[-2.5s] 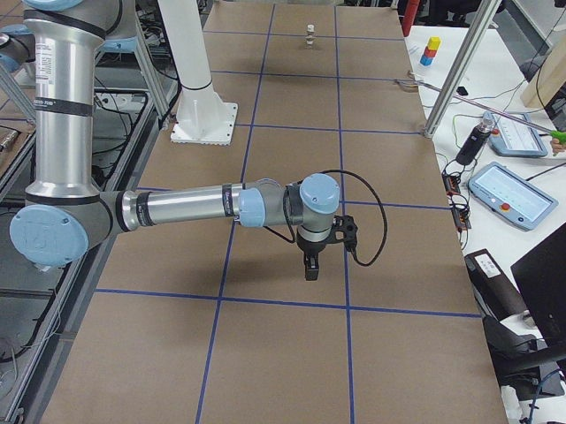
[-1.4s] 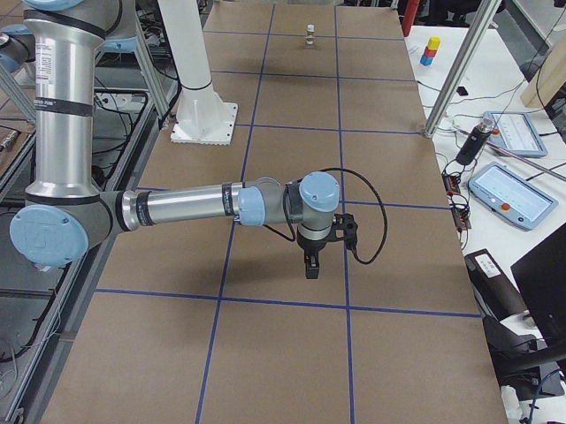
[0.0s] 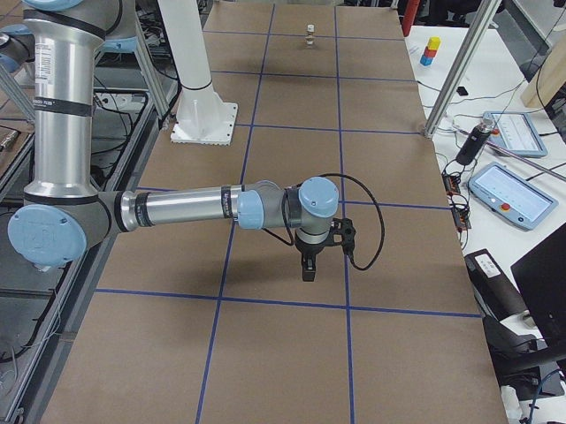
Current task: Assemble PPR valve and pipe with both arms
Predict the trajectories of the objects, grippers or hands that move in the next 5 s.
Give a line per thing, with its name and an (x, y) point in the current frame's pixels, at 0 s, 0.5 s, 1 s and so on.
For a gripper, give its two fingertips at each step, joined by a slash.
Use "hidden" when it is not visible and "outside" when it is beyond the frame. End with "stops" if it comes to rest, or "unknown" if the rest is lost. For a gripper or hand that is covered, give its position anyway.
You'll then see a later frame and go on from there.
white PPR valve: (310, 34) (310, 34) (310, 34) (310, 34) (310, 34) (310, 34) (310, 34) (311, 35) (313, 35) (315, 36) (315, 48)
robot's left gripper: outside outside/(307, 4) (309, 9)/(307, 16) (310, 18)/(308, 26) (308, 24)/(306, 31) (309, 27)/(307, 33) (309, 28)/(307, 34) (309, 29)/(307, 34) (308, 31)/(307, 34) (312, 28)/(312, 30) (312, 43)/(313, 46)
robot's right gripper: (305, 247)/(306, 276) (304, 239)/(305, 268) (302, 235)/(305, 264) (301, 233)/(304, 261) (301, 232)/(304, 260) (300, 232)/(303, 259) stops

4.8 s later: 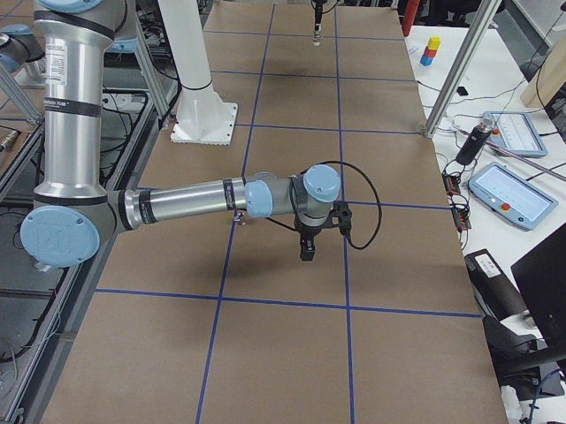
white PPR valve: (317, 36) (314, 62) (311, 88) (308, 108) (306, 113) (305, 117) stops
robot's left gripper: (314, 30)/(314, 33) (306, 66)/(307, 70) (307, 91)/(309, 95) (305, 103)/(308, 108) (303, 109)/(306, 114) (302, 111)/(305, 116) stops

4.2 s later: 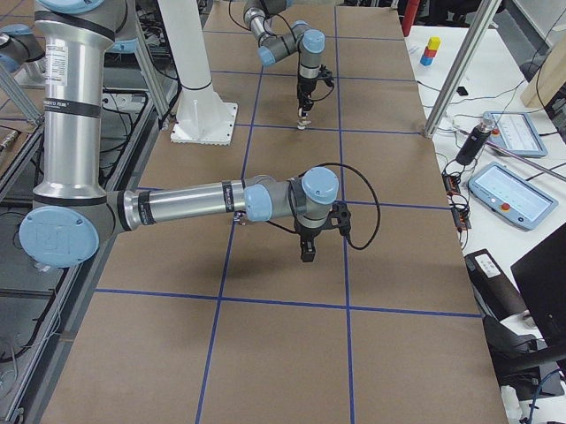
robot's left gripper: (299, 113)/(302, 118) (299, 113)/(302, 118) (299, 108)/(303, 117) (295, 96)/(300, 104) (293, 90)/(298, 98) stops
robot's right gripper: (301, 230)/(304, 257) (301, 230)/(304, 257) (301, 229)/(304, 256) (300, 213)/(304, 238) (278, 191)/(279, 213) (260, 193)/(260, 215) (249, 201)/(248, 221) (245, 203)/(244, 223) (242, 207)/(240, 225) (241, 213)/(240, 223) (242, 213)/(242, 220)

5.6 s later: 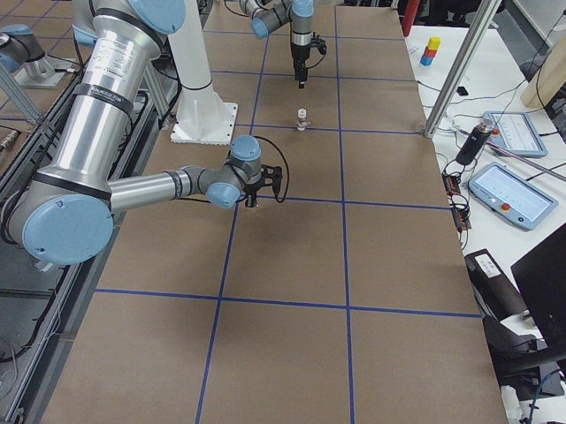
small metal pipe fitting: (253, 204) (278, 168) (293, 133) (301, 106) (305, 99) (301, 102) stops
robot's left gripper: (296, 83)/(299, 91) (300, 71)/(301, 78) (303, 59)/(303, 67) (306, 51)/(305, 59) (306, 47)/(304, 54) stops
robot's right gripper: (254, 197)/(253, 204) (281, 165)/(280, 172) (294, 124)/(293, 129) (303, 100)/(301, 105) (308, 95)/(306, 99) (303, 99)/(301, 103) (301, 101)/(300, 105) stops

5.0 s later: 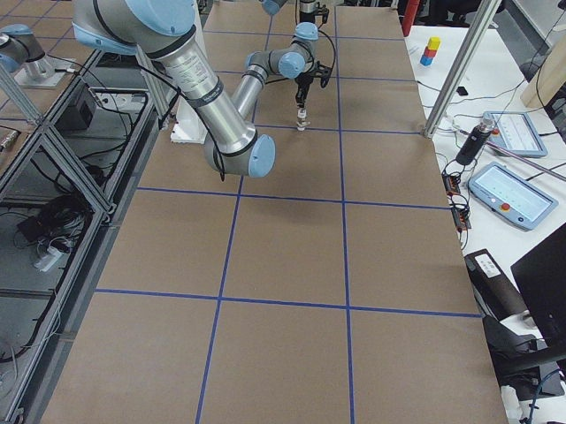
robot's right gripper: (303, 103)/(301, 108) (303, 104)/(301, 108) (302, 103)/(301, 108) (302, 104)/(300, 108) (301, 104)/(300, 109) (301, 105)/(300, 110) (301, 106)/(300, 110) (302, 106)/(300, 111) (302, 104)/(299, 112) (302, 99)/(296, 113) (297, 125)/(293, 142)

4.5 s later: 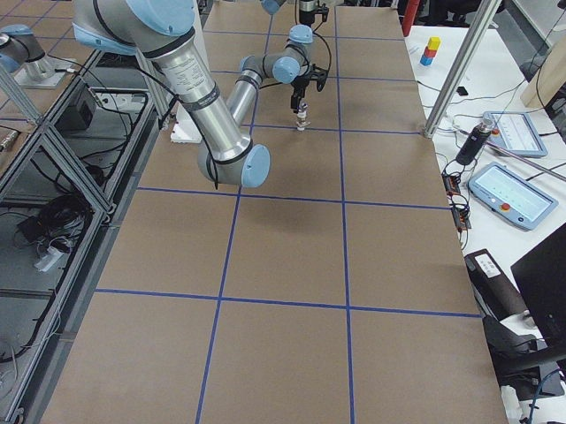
robot's left gripper: (306, 46)/(304, 53) (307, 39)/(305, 45) (309, 23)/(306, 28) (309, 7)/(304, 13) outside/(306, 5) stops
robot's right gripper: (302, 99)/(296, 113) (297, 125)/(293, 142) (300, 171)/(299, 191) (299, 225)/(300, 252) (293, 244)/(294, 272) (295, 244)/(297, 272) (298, 242)/(299, 270) (301, 243)/(302, 271) (300, 245)/(300, 274) stops

